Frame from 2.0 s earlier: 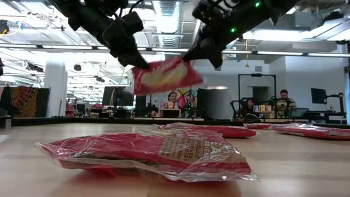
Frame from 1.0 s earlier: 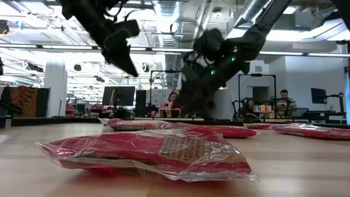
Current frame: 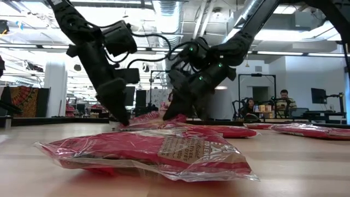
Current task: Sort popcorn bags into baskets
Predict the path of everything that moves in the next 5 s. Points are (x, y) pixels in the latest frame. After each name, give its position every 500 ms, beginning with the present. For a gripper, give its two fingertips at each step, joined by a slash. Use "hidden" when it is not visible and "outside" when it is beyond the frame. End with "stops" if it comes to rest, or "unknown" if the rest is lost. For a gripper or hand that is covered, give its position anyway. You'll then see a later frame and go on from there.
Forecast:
red popcorn bag: (149, 122) (142, 99) (137, 90) (134, 83) (133, 77) (122, 70) (74, 46) (4, 46) hidden hidden hidden
robot's left gripper: (121, 127)/(121, 127) (112, 83)/(114, 83) (128, 68)/(128, 63) (127, 62)/(127, 60) (127, 67)/(127, 59) (120, 68)/(120, 67) (78, 35)/(78, 34) outside outside outside outside
robot's right gripper: (165, 120)/(168, 123) (159, 92)/(159, 92) (150, 75)/(150, 75) (151, 71)/(152, 70) (149, 67)/(150, 66) (149, 67)/(150, 67) (166, 83)/(171, 84) (171, 87)/(176, 88) stops

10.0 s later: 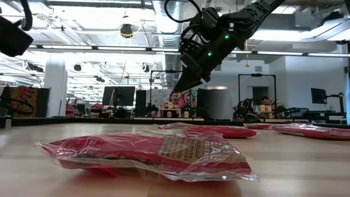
robot's left gripper: outside outside outside outside outside outside outside outside outside outside (3, 78)/(4, 82)
robot's right gripper: (175, 91)/(178, 91) (174, 90)/(177, 91) (174, 89)/(177, 90) (174, 89)/(177, 90) (174, 89)/(177, 90) (174, 89)/(176, 90) (174, 90)/(177, 90) (173, 89)/(176, 89) (172, 87)/(175, 88) (160, 82)/(163, 84) (189, 111)/(192, 112)

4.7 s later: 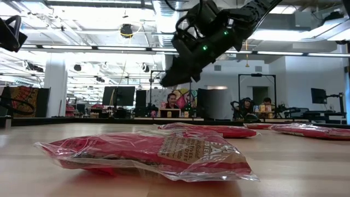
red popcorn bag: (207, 131) (207, 131) (205, 130) (197, 127) (181, 117) (165, 108) (151, 101) (138, 96) (125, 90) (56, 75) (1, 59)
robot's left gripper: outside (43, 80)/(45, 85) (74, 71)/(76, 73) (134, 79)/(136, 76) (135, 94)/(139, 92) (143, 88)/(145, 84) (149, 82)/(151, 78) (150, 95)/(151, 94) (122, 82)/(122, 82) (46, 43)/(46, 42) outside
robot's right gripper: (161, 84)/(165, 87) (204, 119)/(206, 119) (218, 123)/(219, 124) (217, 137)/(217, 137) (186, 108)/(186, 108) (170, 86)/(170, 86) (170, 85)/(170, 85) (166, 78)/(167, 78) (175, 71)/(180, 67) (179, 76)/(188, 72) (177, 75)/(184, 73)

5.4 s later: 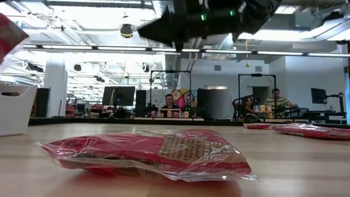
red popcorn bag: (0, 42) (0, 60) (0, 72) (0, 77) (0, 78) (1, 78) hidden hidden hidden hidden hidden
robot's left gripper: outside outside outside outside outside outside outside outside outside (7, 38)/(12, 38) (59, 27)/(65, 25)
robot's right gripper: (139, 33)/(142, 38) (127, 34)/(130, 39) (56, 42)/(57, 44) (15, 53)/(16, 54) (14, 56)/(15, 57) (46, 79)/(46, 80) (55, 82)/(55, 82) (57, 82)/(58, 83) (59, 81)/(60, 82) (76, 77)/(76, 78) (108, 55)/(108, 55)

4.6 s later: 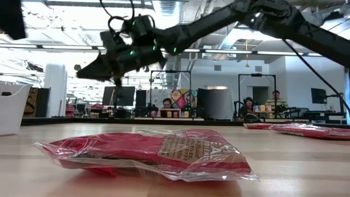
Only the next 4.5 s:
red popcorn bag: (148, 155) (148, 155) (148, 155) (148, 155) (148, 155) (148, 155) (148, 155) (148, 155) (148, 155) (117, 161)
red popcorn bag: (168, 140) (168, 140) (168, 140) (168, 140) (168, 140) (168, 140) (168, 140) (168, 140) (168, 140) (138, 140)
robot's left gripper: (17, 38)/(22, 38) (63, 25)/(69, 22) (89, 37)/(95, 35) (120, 57)/(125, 58) (163, 78)/(165, 77) (170, 80)/(168, 78) (172, 77)/(172, 70) (163, 87)/(164, 79) (151, 101)/(151, 99) (153, 100)/(153, 97)
robot's right gripper: (79, 74)/(79, 74) (111, 49)/(111, 49) (143, 12)/(142, 13) (194, 29)/(194, 30) (243, 62)/(245, 64) (237, 77)/(248, 88) (248, 137)/(252, 140) (224, 107)/(230, 127) (211, 120)/(229, 148) (174, 130)/(188, 150)

